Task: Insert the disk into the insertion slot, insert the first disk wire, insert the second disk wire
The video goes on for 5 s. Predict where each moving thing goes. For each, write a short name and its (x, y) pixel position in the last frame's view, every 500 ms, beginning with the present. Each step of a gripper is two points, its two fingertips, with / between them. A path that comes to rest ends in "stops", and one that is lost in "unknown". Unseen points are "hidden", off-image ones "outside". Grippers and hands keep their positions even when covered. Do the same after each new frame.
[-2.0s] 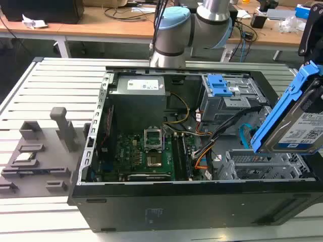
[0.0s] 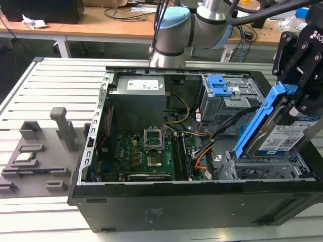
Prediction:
hard disk in blue caddy: (281, 123) (278, 125) (276, 127) (275, 129) (273, 132) (270, 136) (267, 140) (265, 144) (262, 147) (260, 151) (252, 165)
black Robotiq gripper: (283, 123)/(280, 116) (279, 124)/(276, 118) (277, 126)/(274, 120) (276, 129)/(273, 122) (273, 131)/(270, 125) (271, 135)/(267, 128) (268, 139)/(265, 132) (264, 143)/(261, 136) (264, 144)/(261, 136) (264, 145)/(260, 136) (263, 145)/(257, 133)

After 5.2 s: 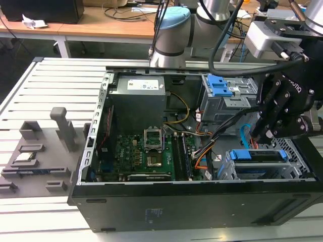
black Robotiq gripper: (262, 144)/(256, 132) (261, 141)/(256, 128) (265, 140)/(259, 127) (272, 139)/(265, 126) (269, 137)/(264, 126) (267, 136)/(263, 125) (265, 134)/(261, 125) (265, 133)/(261, 125) (267, 133)/(262, 126) (267, 135)/(262, 128) (266, 135)/(261, 129)

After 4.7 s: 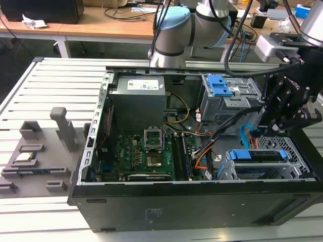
red and orange power cable: (254, 140) (254, 140) (254, 140) (254, 140) (255, 140) (256, 141) (259, 142) (260, 143) stops
black Robotiq gripper: (267, 135)/(261, 129) (266, 135)/(261, 130) (265, 135)/(261, 130) (264, 135)/(261, 130) (264, 136)/(262, 132) (266, 140)/(264, 136) (269, 147)/(267, 143) (272, 151)/(269, 147) stops

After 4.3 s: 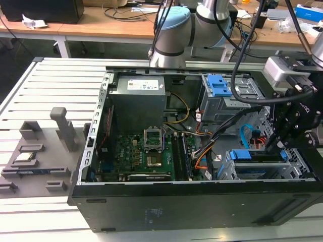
black Robotiq gripper: (272, 153)/(269, 149) (271, 153)/(269, 149) (271, 153)/(268, 149) (270, 154)/(268, 150) (273, 151)/(270, 144) (278, 143)/(275, 135) (282, 136)/(278, 129) (282, 136)/(278, 129) (283, 137)/(277, 128) (283, 138)/(276, 127) (280, 138)/(273, 126)

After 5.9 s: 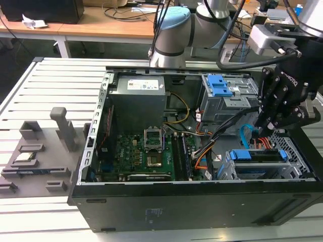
blue SATA data cable: (246, 134) (246, 134) (246, 134) (246, 135) (247, 136) (247, 136) (248, 137) (249, 138) stops
black Robotiq gripper: (263, 136)/(258, 126) (258, 139)/(253, 128) (255, 141)/(250, 131) (255, 143)/(251, 134) (256, 145)/(252, 138) (256, 146)/(253, 141) (258, 149)/(255, 144) (260, 151)/(257, 146) (260, 153)/(257, 148) stops

